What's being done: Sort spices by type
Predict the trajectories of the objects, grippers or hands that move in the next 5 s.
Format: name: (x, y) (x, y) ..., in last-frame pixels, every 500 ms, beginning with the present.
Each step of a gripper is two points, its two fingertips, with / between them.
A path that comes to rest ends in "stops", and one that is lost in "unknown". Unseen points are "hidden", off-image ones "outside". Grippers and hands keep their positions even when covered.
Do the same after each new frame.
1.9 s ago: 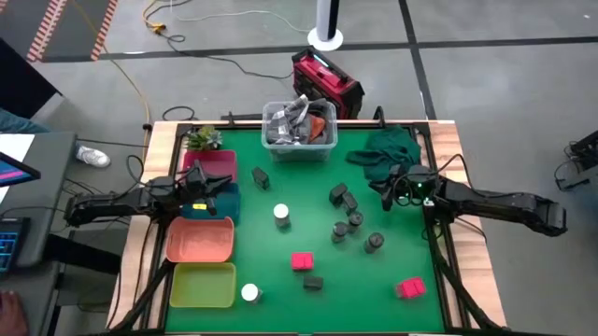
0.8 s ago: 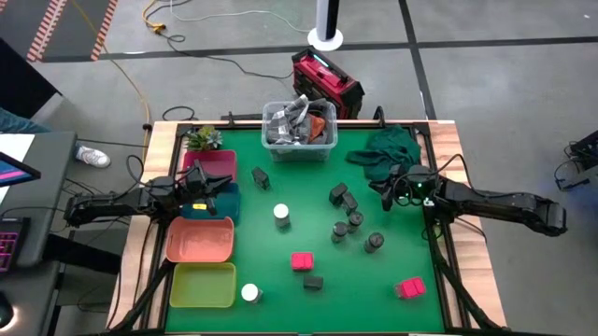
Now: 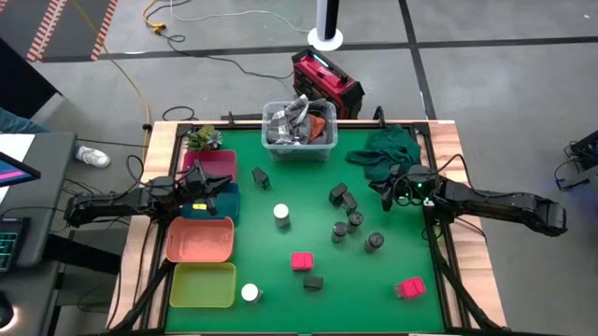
robot's left gripper: (233, 180)/(233, 181) (233, 180)/(233, 181) (233, 180)/(233, 181) (233, 180)/(233, 181) (233, 180)/(233, 181) (233, 180)/(233, 180) (232, 179)/(232, 179) (231, 175)/(231, 175) (228, 170)/(228, 170) (229, 165)/(232, 167) (235, 166)/(238, 170)
robot's right gripper: (368, 184)/(370, 181) (368, 184)/(370, 181) (368, 184)/(370, 181) (368, 184)/(370, 181) (368, 184)/(370, 181) (368, 184)/(370, 182) (367, 181)/(368, 181) (363, 173)/(365, 171) (354, 166)/(356, 163) (338, 168)/(340, 165) (318, 186)/(319, 180)

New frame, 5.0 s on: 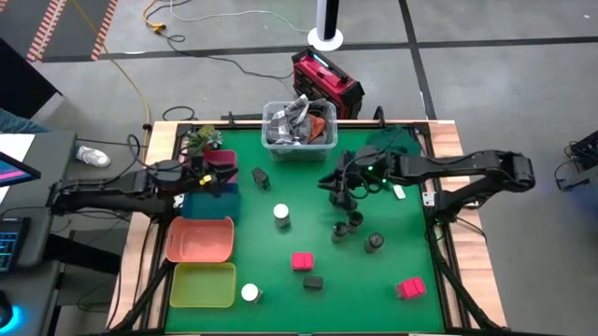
robot's left gripper: (235, 166)/(239, 170) (242, 166)/(247, 172) (244, 174)/(249, 181) stops
robot's right gripper: (317, 187)/(317, 180) (298, 200)/(298, 185) (292, 215)/(290, 199) (292, 219)/(289, 203) (286, 215)/(283, 199) (281, 212)/(279, 196) (280, 215)/(278, 199) (282, 216)/(280, 196) (279, 221)/(275, 198) (279, 221)/(276, 200) (278, 219)/(276, 204)

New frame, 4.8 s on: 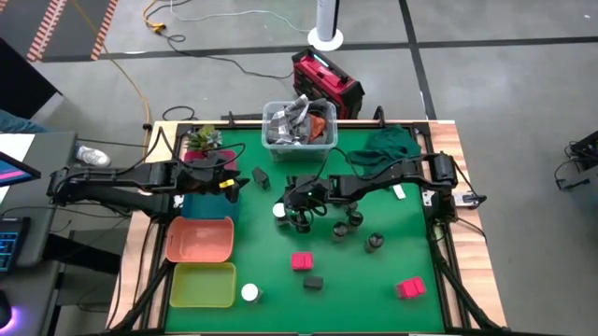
white-capped spice shaker: (280, 215) (272, 207) (262, 201) (246, 201) (230, 199) (224, 191) (228, 193) (227, 198) stops
robot's left gripper: (241, 173)/(249, 180) (240, 172)/(248, 178) (228, 157)/(236, 163) (221, 152)/(228, 157) (217, 149)/(224, 154) (208, 139)/(215, 145) stops
robot's right gripper: (278, 220)/(276, 203) (278, 217)/(276, 203) (259, 205)/(258, 190) (248, 204)/(246, 189) (220, 201)/(219, 185) (220, 196)/(219, 180) (222, 195)/(221, 181) (222, 201)/(221, 186) (225, 204)/(224, 190) stops

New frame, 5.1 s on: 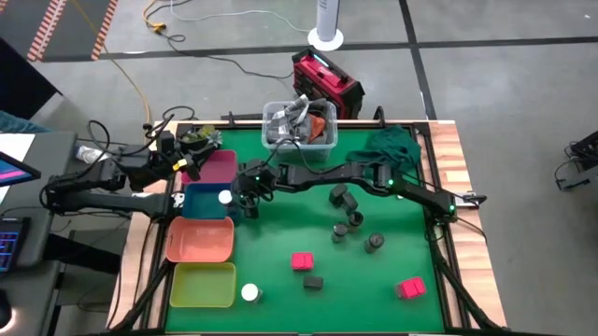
robot's left gripper: (210, 141)/(217, 147) (210, 141)/(217, 147) (210, 143)/(217, 149) (210, 145)/(217, 151) (209, 146)/(217, 152) (209, 146)/(217, 152) (209, 146)/(217, 152) (209, 146)/(217, 152) (209, 146)/(217, 152) (209, 151)/(217, 157) (217, 161)/(224, 169)
robot's right gripper: (228, 203)/(227, 188) (229, 203)/(228, 185) (234, 197)/(233, 175) (248, 196)/(246, 174) (256, 188)/(259, 166) (255, 186)/(261, 165) (258, 185)/(263, 164) (257, 192)/(261, 170) (257, 197)/(258, 175) (256, 198)/(258, 177) (253, 194)/(255, 178)

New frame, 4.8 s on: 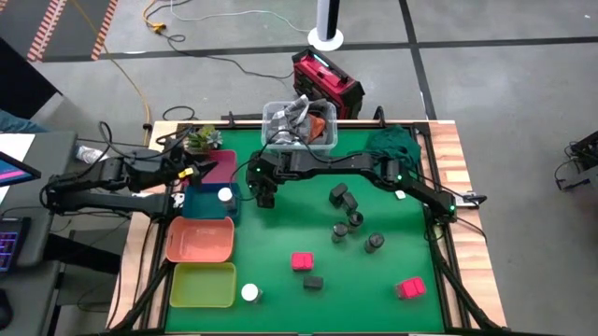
robot's left gripper: (213, 156)/(220, 163) (222, 167)/(229, 175) (221, 175)/(227, 183) (219, 176)/(225, 185) (215, 176)/(221, 187) (223, 177)/(229, 187) (236, 178)/(241, 187) (240, 173)/(248, 188) (242, 168)/(250, 185) (247, 171)/(251, 182) (248, 174)/(250, 181)
robot's right gripper: (253, 195)/(255, 177) (255, 193)/(256, 179) (259, 194)/(259, 185) (261, 191)/(261, 183) (262, 184)/(261, 175) (262, 182)/(262, 173) (257, 179)/(256, 170) (256, 182)/(255, 172) (254, 185)/(252, 175) stops

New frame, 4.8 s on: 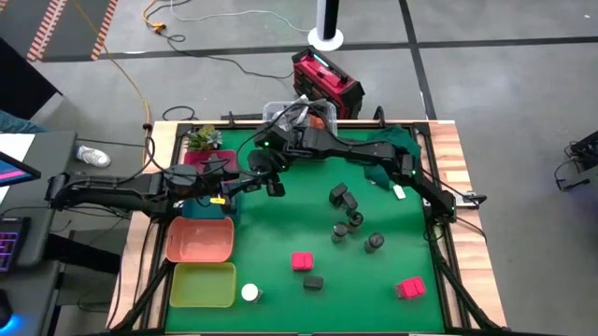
black rectangular spice box: (250, 184) (250, 183) (248, 180) (240, 175) (226, 167) (206, 160) (191, 163) (182, 166) (183, 168) hidden hidden
robot's left gripper: (248, 174)/(250, 181) (248, 174)/(250, 181) (245, 172)/(247, 179) (237, 170)/(240, 177) (223, 162)/(228, 166) (202, 155)/(209, 157) (190, 158)/(198, 160) (191, 159)/(199, 160) (192, 159)/(200, 160) (193, 162)/(201, 162) (194, 167)/(203, 168)
robot's right gripper: (252, 185)/(250, 175) (253, 186)/(250, 172) (254, 179)/(252, 164) (259, 173)/(258, 158) (271, 177)/(271, 163) (268, 183)/(267, 169) (265, 185)/(264, 170) stops

